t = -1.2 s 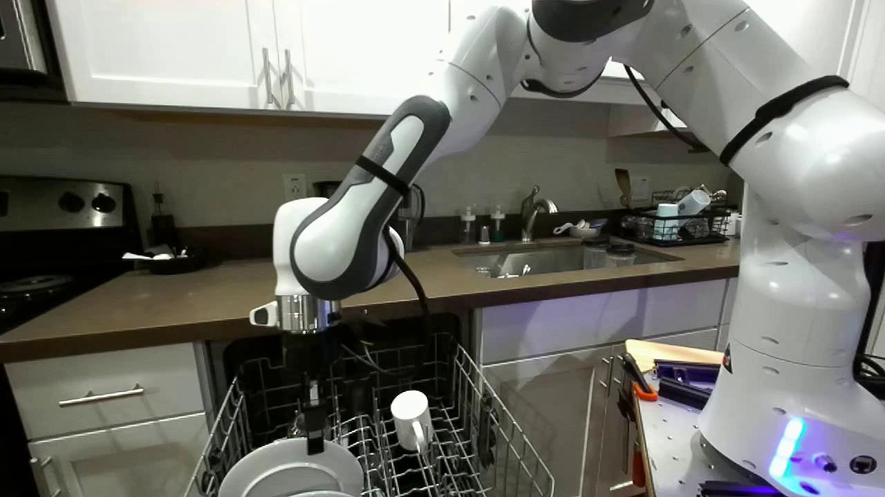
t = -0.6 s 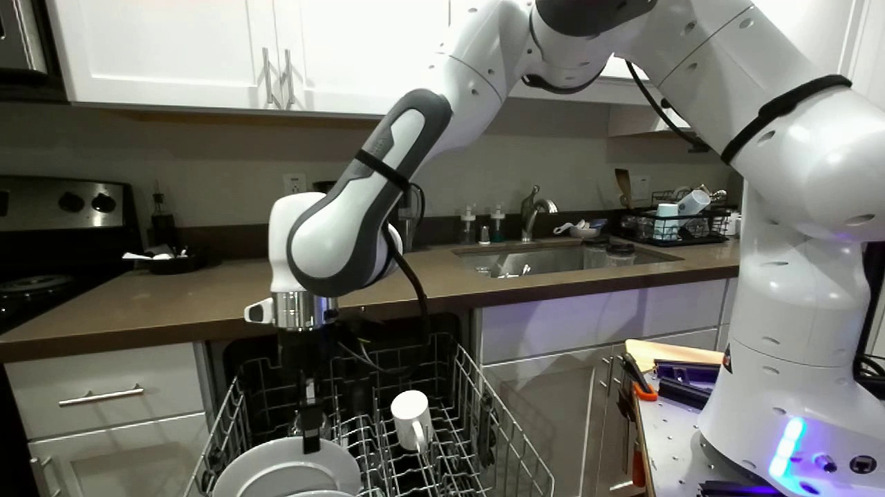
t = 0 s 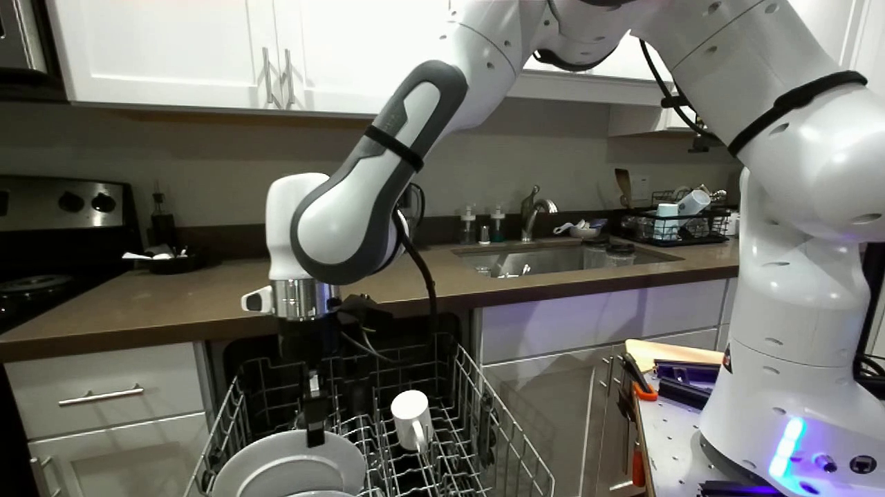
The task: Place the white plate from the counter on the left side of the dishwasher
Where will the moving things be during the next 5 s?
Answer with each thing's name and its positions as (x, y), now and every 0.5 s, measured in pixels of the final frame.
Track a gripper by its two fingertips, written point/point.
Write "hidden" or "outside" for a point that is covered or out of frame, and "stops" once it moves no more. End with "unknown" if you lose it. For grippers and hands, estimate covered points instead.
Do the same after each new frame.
white plate: (289, 482) (307, 489) (321, 486) (316, 480) (311, 474) (309, 455) (308, 437) (308, 433) (309, 440) (305, 451) (301, 462)
gripper: (316, 442)/(316, 444) (332, 448)/(333, 450) (344, 445)/(344, 447) (344, 443)/(344, 445) (336, 434)/(336, 435) (330, 404)/(330, 405) (330, 394)/(330, 395) (331, 396)/(331, 397) (334, 403)/(335, 405) (333, 413)/(333, 414) (328, 423)/(328, 424)

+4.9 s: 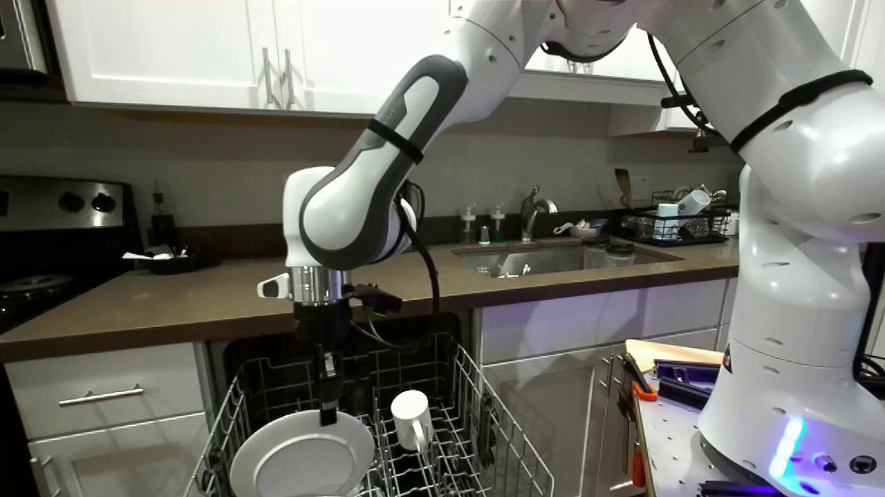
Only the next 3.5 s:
white plate: (301, 460) (298, 479) (295, 493) (292, 496) (290, 496) (295, 496) (300, 496) (304, 496)
gripper: (328, 421)/(329, 423) (325, 438)/(326, 440) (319, 459)/(319, 460) (313, 471)/(313, 473) (313, 471)/(313, 473) (314, 479)/(317, 493) (306, 452)/(311, 476) (301, 430)/(306, 455)

